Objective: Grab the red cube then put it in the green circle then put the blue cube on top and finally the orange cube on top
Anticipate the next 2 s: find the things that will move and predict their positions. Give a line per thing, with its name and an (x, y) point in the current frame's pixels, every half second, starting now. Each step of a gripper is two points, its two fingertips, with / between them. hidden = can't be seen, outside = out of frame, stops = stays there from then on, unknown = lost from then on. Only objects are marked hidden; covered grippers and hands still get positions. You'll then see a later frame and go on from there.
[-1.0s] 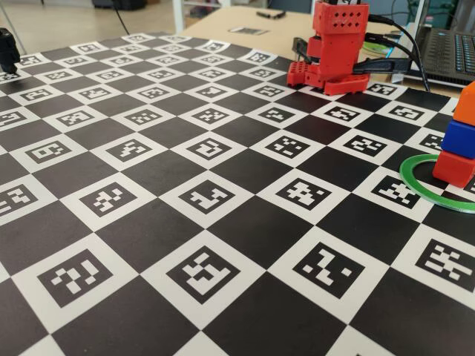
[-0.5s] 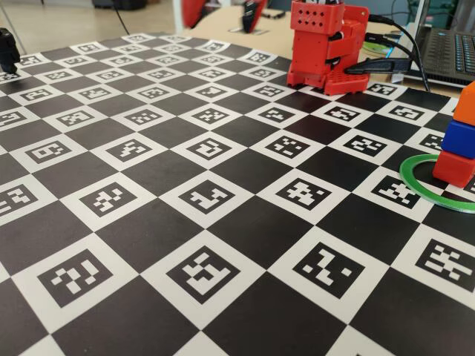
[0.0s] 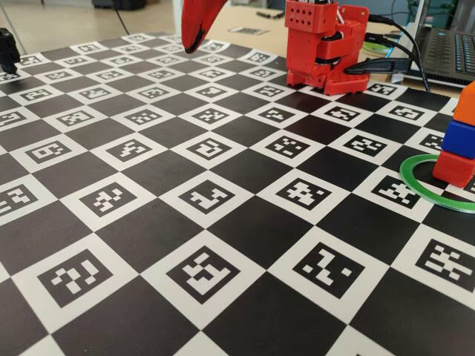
red robot gripper: (186, 51)/(190, 53) (190, 66)/(195, 67) (208, 83)/(212, 84) (235, 95)/(239, 97) (244, 99)/(249, 100)

